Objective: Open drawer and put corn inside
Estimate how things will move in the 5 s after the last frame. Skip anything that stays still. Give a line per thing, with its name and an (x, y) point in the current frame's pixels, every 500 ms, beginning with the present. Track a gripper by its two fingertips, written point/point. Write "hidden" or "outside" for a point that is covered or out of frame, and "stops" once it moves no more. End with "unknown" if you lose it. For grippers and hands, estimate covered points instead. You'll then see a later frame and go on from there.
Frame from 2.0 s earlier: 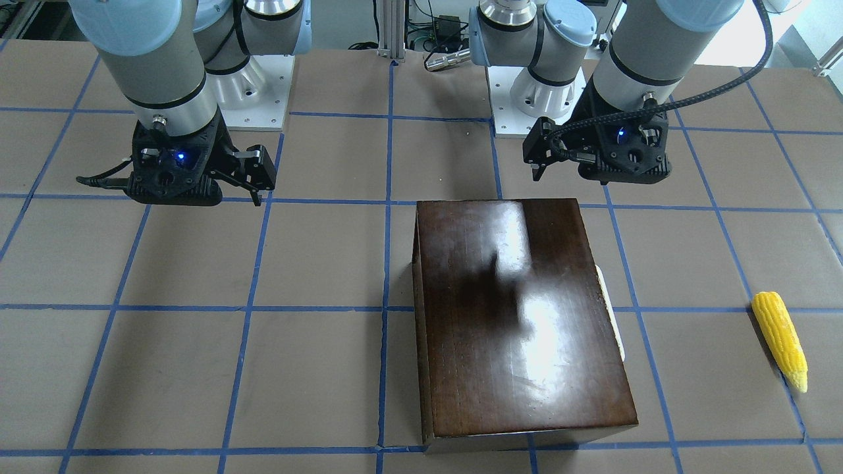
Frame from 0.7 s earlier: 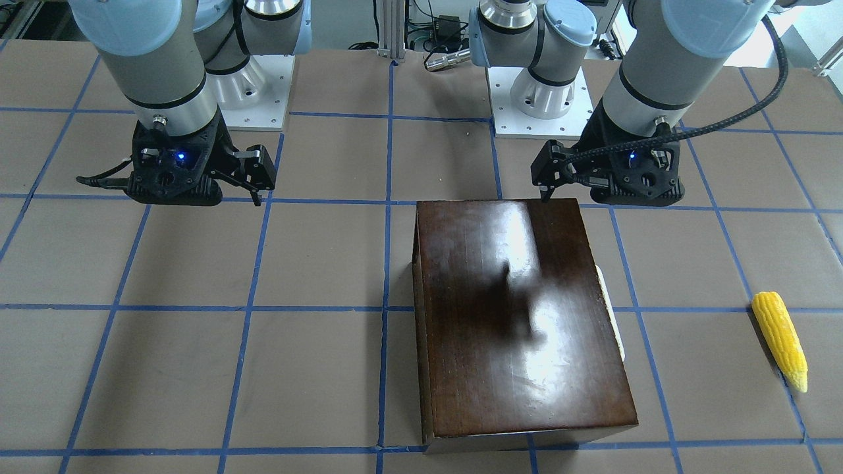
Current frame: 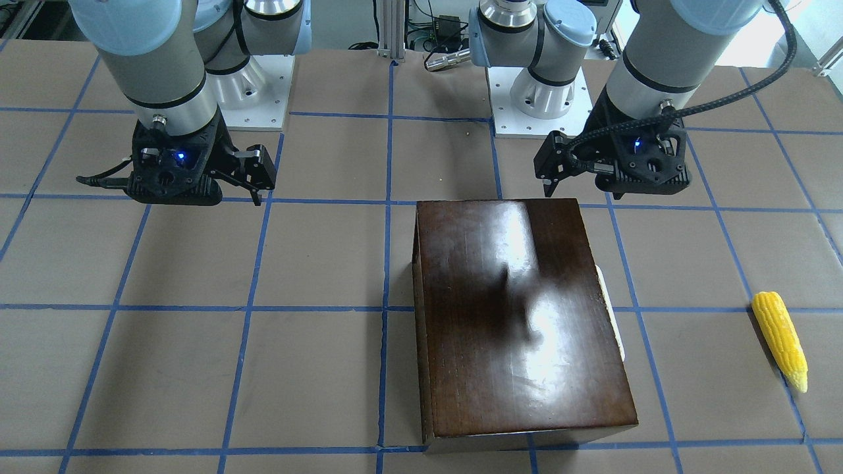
robot's left gripper: (609, 197)/(547, 195) (632, 198)/(570, 199) (670, 194)/(610, 197) (719, 210)/(659, 209) (727, 243)/(672, 239) (694, 280)/(646, 275) (673, 292)/(630, 292) (659, 301)/(617, 302) (646, 311)/(604, 311) (640, 314)/(598, 314) (637, 316)/(596, 315)

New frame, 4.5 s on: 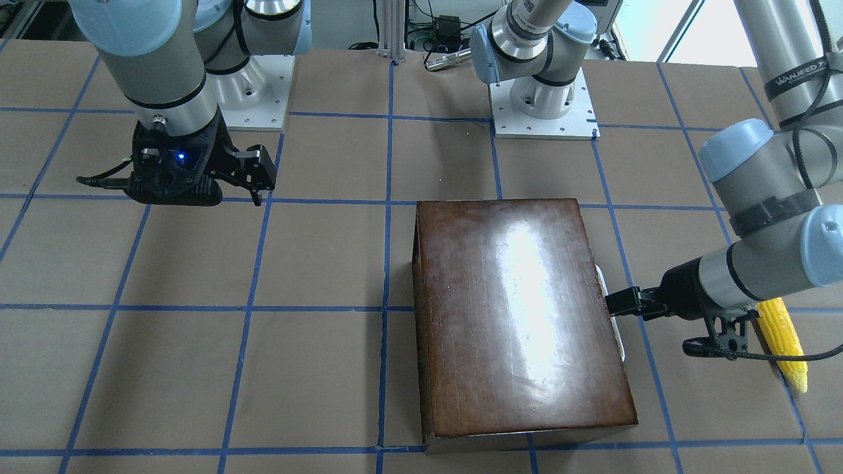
wooden drawer with white handle: (520, 320) (520, 320) (520, 320) (527, 320) (536, 319) (544, 319) (554, 318) (563, 318) (572, 317) (584, 317) (593, 316)
robot's left gripper: (639, 315)/(598, 314) (637, 316)/(596, 315) (638, 317)/(597, 315) (645, 317)/(603, 315) (657, 316)/(614, 313) (669, 316)/(626, 312) (682, 316)/(639, 310) (688, 317)/(645, 310) (698, 315)/(653, 307) (713, 312)/(668, 304) (725, 312)/(679, 302)

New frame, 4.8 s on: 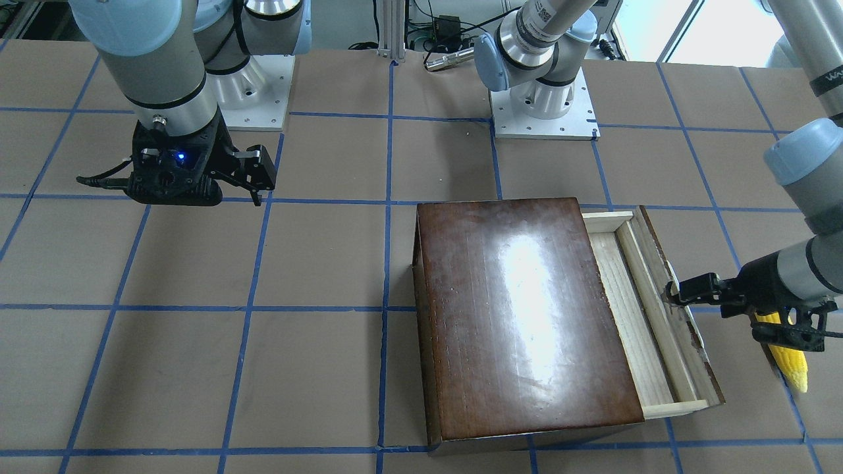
yellow corn cob: (780, 340) (780, 340) (780, 340) (780, 340) (780, 340) (780, 340) (782, 340) (785, 340) (791, 338) (804, 334) (810, 328)
robot's left gripper: (722, 312)/(677, 303) (733, 312)/(687, 301) (757, 307)/(709, 296) (815, 298)/(764, 292) (829, 308)/(779, 307) (820, 322)/(774, 323) (807, 328)/(763, 331) (797, 337)/(759, 339) (793, 338)/(775, 339) (804, 330)/(790, 331) (813, 329)/(798, 328)

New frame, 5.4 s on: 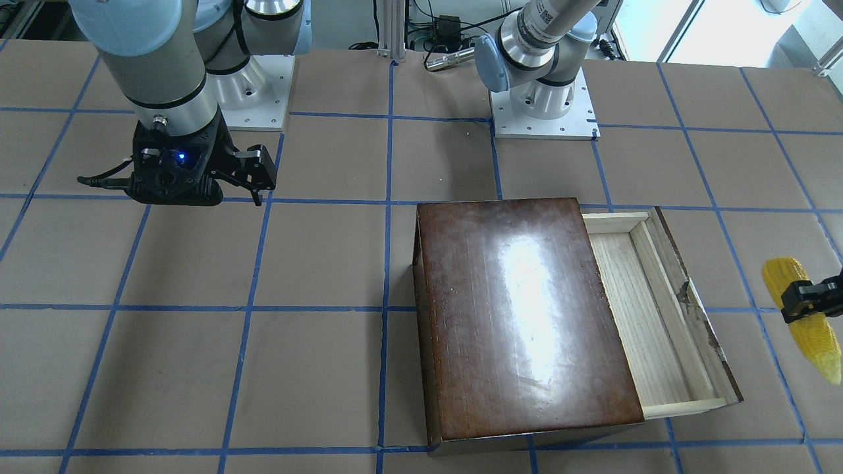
yellow corn cob: (803, 319) (742, 312) (692, 314) (650, 318) (639, 325) (633, 330) stops
robot's left gripper: (800, 319)/(784, 318) (746, 310)/(730, 311) (680, 314)/(665, 315) (647, 317)/(634, 318) (637, 324)/(619, 325) (658, 319)/(614, 322) (688, 295)/(635, 298) (698, 272)/(637, 271) (618, 256)/(554, 251) (590, 234)/(528, 230) (600, 208)/(538, 207)

